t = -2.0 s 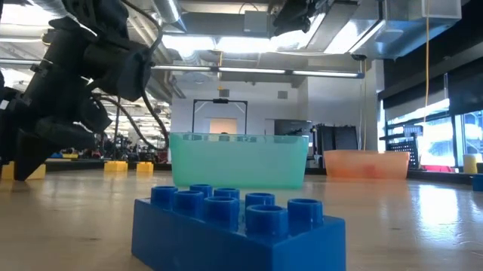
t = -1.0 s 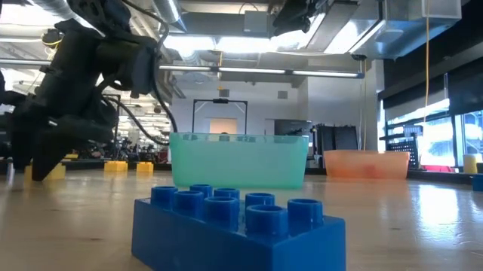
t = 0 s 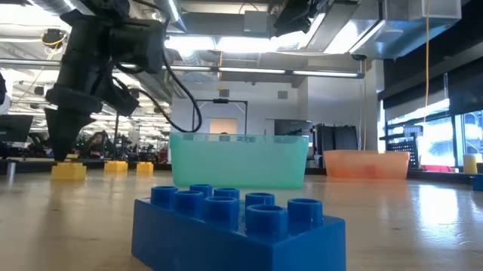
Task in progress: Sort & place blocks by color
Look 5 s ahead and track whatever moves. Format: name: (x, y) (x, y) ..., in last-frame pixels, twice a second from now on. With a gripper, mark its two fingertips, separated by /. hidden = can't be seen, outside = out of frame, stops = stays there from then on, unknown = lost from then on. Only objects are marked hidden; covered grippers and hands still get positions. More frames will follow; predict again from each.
yellow block: (69, 172) (69, 172) (69, 172) (69, 172) (69, 172) (86, 154) (139, 110) (201, 80) (229, 117) (231, 147) (236, 158)
robot's left gripper: (61, 156)/(58, 160) (71, 157)/(59, 159) (78, 160)/(65, 160) (73, 171)/(58, 172) (81, 177)/(68, 179) (78, 172)/(70, 171) (155, 104)/(152, 100) (212, 80)/(212, 75) (237, 124)/(237, 119) (239, 151)/(240, 144) (240, 153)/(240, 145)
robot's right gripper: (275, 28)/(275, 36) (275, 28)/(276, 36) (275, 28)/(276, 36) (275, 28)/(276, 37) (275, 28)/(276, 37) (275, 28)/(276, 36) (289, 40)/(288, 47) (300, 53)/(301, 57) (304, 56)/(306, 61) stops

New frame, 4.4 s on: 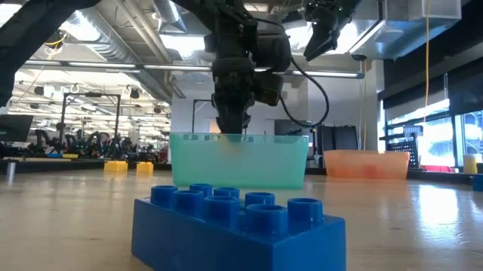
yellow block: (230, 145) (235, 156) (239, 166) (243, 174) stops
robot's left gripper: (237, 151)/(237, 145) (240, 153)/(240, 145) (240, 153)/(240, 147) (234, 116)/(237, 110) (216, 86)/(223, 82) (209, 87)/(216, 84) (203, 90)/(208, 89) stops
robot's right gripper: (304, 56)/(306, 61) (304, 56)/(306, 61) (304, 56)/(306, 61) (304, 56)/(308, 62) (303, 82)/(312, 87) (292, 124)/(304, 128) (275, 144)/(289, 148) (281, 162)/(296, 164) (287, 163)/(301, 164) (288, 173)/(302, 174) (292, 176)/(303, 177)

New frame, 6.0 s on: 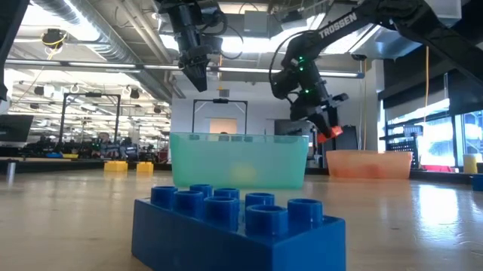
red block: (330, 135) (347, 144) (360, 157) (364, 166) (367, 173) (367, 173) (367, 173) (369, 173) (371, 173) stops
orange plastic bin: (369, 165) (375, 165) (371, 165) (378, 165) (383, 166) (383, 166) (383, 166) (381, 166) (379, 165) stops
robot's right gripper: (328, 137)/(335, 134) (351, 147)/(356, 143) (362, 161)/(366, 157) (365, 165)/(375, 155) (354, 137)/(367, 130) (343, 94)/(359, 101) (388, 141)/(409, 142) (400, 173)/(420, 167) (387, 173)/(406, 166) (375, 171)/(394, 165) (335, 120)/(350, 122)

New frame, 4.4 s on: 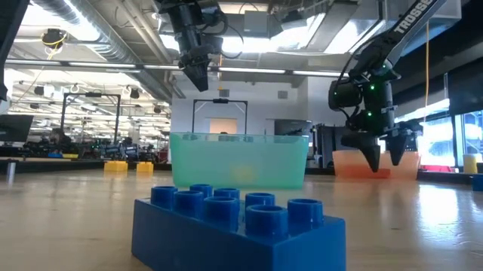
robot's left gripper: (203, 90)/(207, 90) (200, 92)/(201, 91) (208, 112)/(200, 114) (208, 133)/(198, 137) (210, 133)/(201, 135) (212, 155)/(201, 159) (209, 161)/(197, 165) (210, 168)/(198, 173) (207, 170)/(202, 172) (210, 143)/(207, 144) (196, 83)/(195, 81)
robot's right gripper: (374, 171)/(394, 165) (344, 135)/(361, 135) (327, 85)/(340, 90) (329, 78)/(342, 84) (329, 78)/(341, 84) (328, 77)/(340, 83) (328, 77)/(340, 84) (324, 74)/(336, 81) stops

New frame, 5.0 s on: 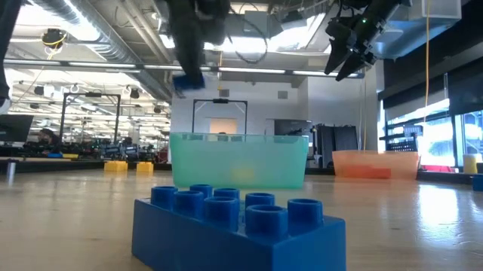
blue block: (189, 82) (115, 6) hidden hidden hidden hidden hidden hidden hidden hidden hidden
robot's left gripper: (199, 87)/(198, 85) (111, 11)/(109, 0) outside outside outside outside outside outside outside outside (64, 14)/(61, 9)
robot's right gripper: (325, 75)/(335, 81) (324, 74)/(335, 81) (324, 74)/(336, 82) (323, 70)/(333, 81) (322, 50)/(323, 68) (331, 29)/(324, 54) (331, 29)/(323, 54) (328, 32)/(326, 58) (374, 25)/(361, 56) (429, 44)/(427, 67) (468, 96)/(478, 107)

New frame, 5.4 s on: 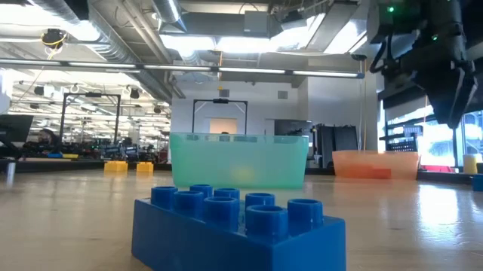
blue block: (481, 183) (481, 183) (481, 183) (481, 183) (481, 183) (466, 182) (426, 181) (406, 181) (409, 181) stops
robot's left gripper: (85, 21)/(85, 16) (102, 18)/(102, 14) (102, 18)/(101, 14) (106, 17)/(104, 14) (105, 17)/(104, 14) (104, 18)/(103, 14) (104, 18)/(102, 14) (104, 18)/(102, 14) (104, 18)/(102, 14) (103, 18)/(103, 14) (108, 21)/(109, 18)
robot's right gripper: (444, 123)/(454, 128) (450, 141)/(478, 136) (457, 158)/outside (457, 178)/outside (448, 190)/(480, 176) (448, 188)/(472, 175) (386, 174)/(402, 171) (392, 172)/(403, 170) (396, 157)/(397, 153) (424, 171)/(411, 170) (422, 193)/(408, 190)

